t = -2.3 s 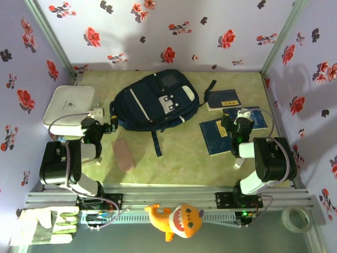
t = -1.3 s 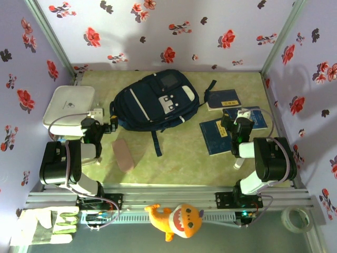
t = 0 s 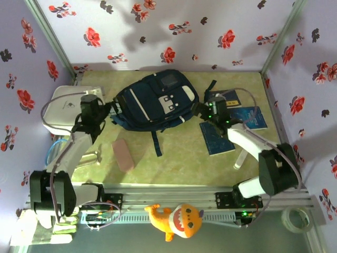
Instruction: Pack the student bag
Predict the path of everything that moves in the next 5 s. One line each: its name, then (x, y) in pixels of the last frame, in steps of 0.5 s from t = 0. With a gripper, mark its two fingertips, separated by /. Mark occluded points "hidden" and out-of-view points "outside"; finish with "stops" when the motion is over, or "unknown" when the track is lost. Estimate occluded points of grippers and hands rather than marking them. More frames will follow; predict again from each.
navy blue backpack: (155, 102) (155, 102) (164, 101) (168, 101) (168, 101) (168, 101) (163, 100) (159, 99) (161, 99) stops
robot's left gripper: (104, 102)/(121, 98) (126, 112)/(140, 108) (147, 115)/(160, 111) (150, 114)/(164, 110) (146, 119)/(160, 115) (147, 119)/(162, 117) (161, 128)/(171, 129) (158, 125)/(167, 126) (151, 121)/(165, 118) (151, 122)/(160, 115) (153, 119)/(154, 118)
robot's right gripper: (196, 107)/(212, 114) (179, 110)/(190, 118) (189, 103)/(198, 112) (190, 112)/(197, 121) (188, 114)/(193, 121) (189, 115)/(191, 117) (178, 111)/(180, 112) (175, 107)/(176, 109) (177, 108)/(178, 109) (178, 111)/(178, 112) (180, 114)/(183, 119)

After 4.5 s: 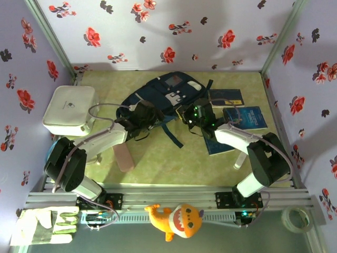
robot's left gripper: (151, 122)/(160, 115) (153, 119)/(154, 118) (153, 116)/(154, 116) (143, 114)/(151, 109) (148, 123)/(159, 122) (164, 116)/(169, 117) (161, 115)/(165, 115) (162, 112)/(167, 112) (164, 111)/(164, 111) (153, 119)/(153, 119) (141, 126)/(141, 126)
robot's right gripper: (177, 111)/(178, 112) (180, 114)/(182, 119) (184, 114)/(186, 122) (181, 113)/(181, 113) (175, 101)/(175, 101) (175, 102)/(175, 102) (175, 101)/(175, 102) (174, 99)/(174, 100) (174, 99)/(174, 99) (175, 100)/(176, 100) (177, 102)/(177, 102)

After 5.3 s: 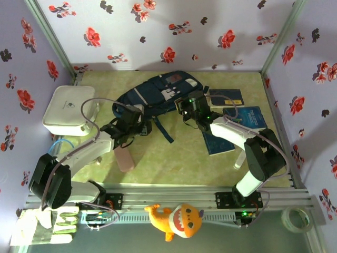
robot's left gripper: (143, 125)/(149, 125) (150, 120)/(158, 120) (151, 117)/(155, 117) (152, 117)/(153, 117) (141, 126)/(141, 126) (140, 126)/(140, 126) (139, 125)/(143, 125) (137, 125)/(137, 125) (137, 127)/(137, 127) (148, 129)/(148, 129) (162, 133)/(162, 133)
robot's right gripper: (177, 102)/(177, 102) (177, 102)/(177, 102) (177, 102)/(177, 102) (177, 102)/(177, 102) (180, 107)/(180, 107) (180, 107)/(181, 108) (180, 107)/(181, 108) (184, 107)/(184, 107) (182, 100)/(182, 100) (194, 94)/(199, 102) (182, 117)/(188, 126)

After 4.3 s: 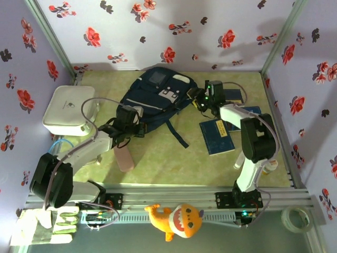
navy blue backpack: (157, 101) (159, 102) (162, 103) (163, 104) (163, 104) (164, 105) (167, 107) (168, 108) (166, 107) (165, 105) (163, 104)
robot's left gripper: (144, 127)/(144, 127) (157, 131)/(157, 131) (165, 134)/(165, 134) (164, 136)/(164, 136) (154, 136)/(154, 136) (151, 135)/(151, 135) (166, 137)/(166, 137) (169, 137)/(169, 137) (166, 137)/(166, 137) (154, 136)/(154, 136) (150, 134)/(150, 134)
robot's right gripper: (189, 94)/(193, 101) (191, 109)/(197, 117) (177, 119)/(182, 128) (176, 121)/(178, 124) (177, 123)/(178, 123) (178, 120)/(179, 121) (188, 116)/(193, 125) (183, 125)/(188, 133) (184, 127)/(184, 128) (183, 124)/(184, 125) (184, 117)/(186, 120)

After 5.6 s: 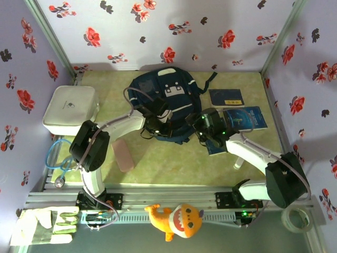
navy blue backpack: (166, 103) (166, 103) (166, 102) (166, 102) (166, 102) (166, 101) (162, 100) (156, 97) stops
dark blue book with yellow label: (217, 137) (217, 137) (217, 137) (217, 137) (217, 137) (217, 137) (217, 137) (217, 137) (217, 136) (216, 136) (202, 137)
robot's left gripper: (169, 135)/(169, 135) (170, 135)/(170, 135) (168, 136)/(168, 136) (156, 134)/(156, 134) (144, 127)/(144, 127) (136, 119)/(136, 119) (122, 112)/(127, 113) (104, 111)/(121, 109) (103, 114)/(123, 111) (108, 115)/(127, 113) (125, 119)/(143, 120)
robot's right gripper: (189, 120)/(196, 130) (182, 124)/(192, 137) (184, 127)/(188, 132) (187, 127)/(190, 130) (188, 126)/(191, 129) (189, 125)/(192, 128) (178, 124)/(182, 128) (165, 116)/(176, 124) (205, 122)/(220, 131) (206, 132)/(220, 140) (188, 133)/(201, 141)

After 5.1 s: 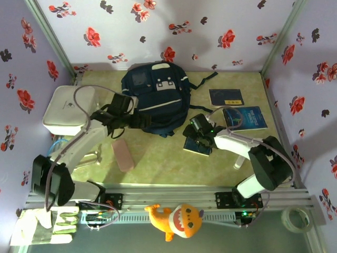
dark blue book with yellow label: (200, 137) (200, 137) (200, 137) (200, 137) (200, 138) (200, 137) (201, 132) (195, 121) (184, 117) (180, 116) (179, 115)
robot's left gripper: (129, 120)/(147, 120) (168, 126)/(184, 128) (185, 131)/(197, 134) (186, 135)/(196, 139) (187, 136)/(196, 140) (188, 136)/(196, 140) (180, 121)/(193, 124) (161, 117)/(177, 115) (168, 115)/(181, 112) (172, 113)/(178, 111) (170, 108)/(171, 107)
robot's right gripper: (188, 132)/(201, 140) (210, 127)/(220, 135) (209, 137)/(216, 141) (209, 136)/(214, 139) (208, 137)/(212, 139) (211, 137)/(211, 138) (212, 131)/(212, 131) (206, 121)/(206, 121) (195, 117)/(195, 117) (194, 116)/(194, 116) (194, 114)/(201, 119)

